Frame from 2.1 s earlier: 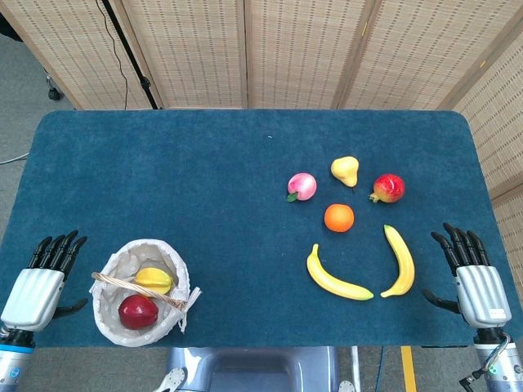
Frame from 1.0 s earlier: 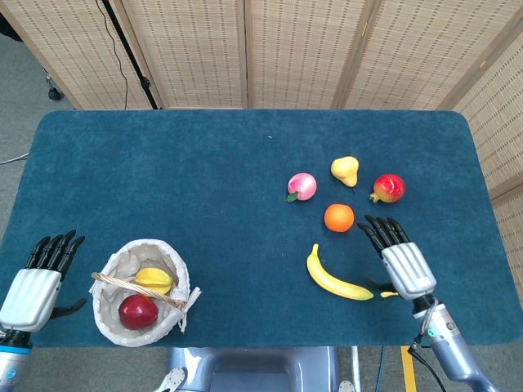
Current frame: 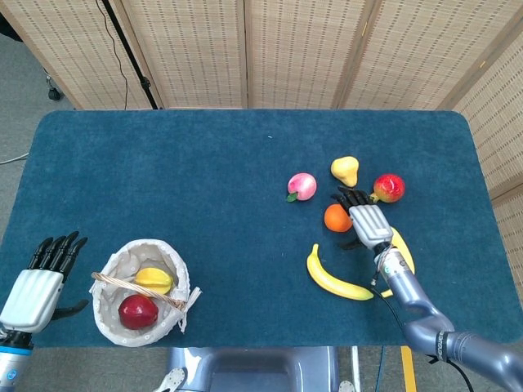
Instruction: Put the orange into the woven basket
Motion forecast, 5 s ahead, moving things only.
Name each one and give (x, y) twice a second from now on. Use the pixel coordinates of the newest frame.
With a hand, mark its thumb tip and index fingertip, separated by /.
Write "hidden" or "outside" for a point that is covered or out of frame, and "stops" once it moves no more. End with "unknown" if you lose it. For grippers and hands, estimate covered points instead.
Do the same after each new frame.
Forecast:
orange: (339, 218) (339, 218) (342, 225) (344, 224) (304, 230) (258, 232) (231, 222) (212, 219) (202, 224) (191, 221) (181, 216)
right robot hand: (339, 245)/(331, 196) (343, 239)/(335, 195) (351, 238)/(346, 211) (351, 238)/(348, 208) (313, 245)/(307, 214) (269, 244)/(259, 215) (243, 233)/(233, 207) (223, 230)/(215, 204) (217, 233)/(207, 204) (215, 221)/(203, 188) (226, 217)/(213, 182)

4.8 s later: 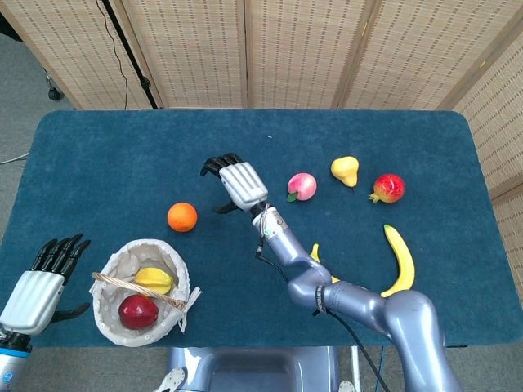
left robot hand: (90, 304)/(90, 240) (90, 302)/(90, 239) (93, 301)/(94, 238) (95, 299)/(94, 236) (84, 291)/(82, 228) (48, 277)/(45, 212) (38, 238)/(45, 178) (62, 214)/(83, 163) (121, 214)/(156, 177) (154, 218)/(191, 184) (165, 229)/(198, 191)
right robot hand: (213, 209)/(201, 175) (258, 230)/(244, 194) (347, 254)/(335, 219) (408, 273)/(403, 237) (449, 287)/(451, 248) (466, 290)/(471, 252) (481, 298)/(489, 259) (482, 304)/(490, 265) (485, 311)/(495, 273) (490, 310)/(502, 273) (500, 309)/(513, 273)

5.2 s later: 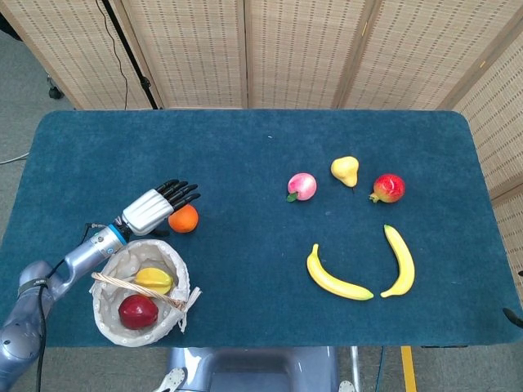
orange: (183, 218) (183, 218) (183, 218) (184, 218) (184, 215) (172, 204) (144, 185) (168, 203) (173, 234) (160, 254) (145, 262)
left robot hand: (169, 234)/(200, 194) (170, 234)/(198, 194) (170, 234)/(195, 197) (170, 230)/(197, 195) (171, 225)/(191, 200) (160, 215)/(179, 189) (132, 198)/(149, 167) (154, 216)/(174, 184) (158, 245)/(182, 215) (143, 266)/(169, 235) (128, 274)/(154, 242)
right robot hand: (503, 309)/(518, 274) (504, 310)/(519, 276) (499, 313)/(513, 281) (494, 315)/(507, 283) (489, 317)/(501, 286) (484, 319)/(495, 289) (480, 317)/(489, 288) (480, 318)/(489, 290) (489, 319)/(502, 291) (492, 320)/(504, 292) (497, 321)/(509, 294)

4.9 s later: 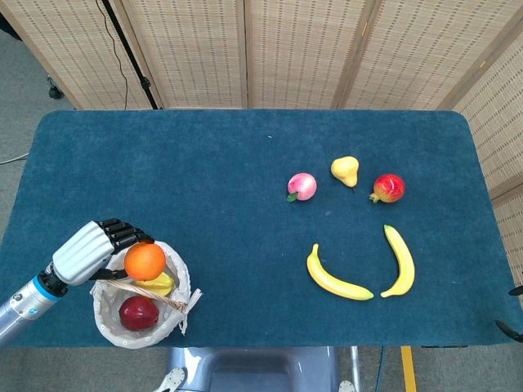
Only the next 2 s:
orange: (145, 261) (145, 263) (162, 272) (161, 305) (162, 307)
left robot hand: (128, 274)/(154, 242) (128, 275)/(154, 244) (133, 270)/(159, 234) (121, 258)/(140, 217) (88, 230)/(90, 179)
right robot hand: (496, 321)/(508, 293) (501, 323)/(514, 296) (504, 323)/(518, 295) (498, 315)/(512, 286) (482, 294)/(493, 262)

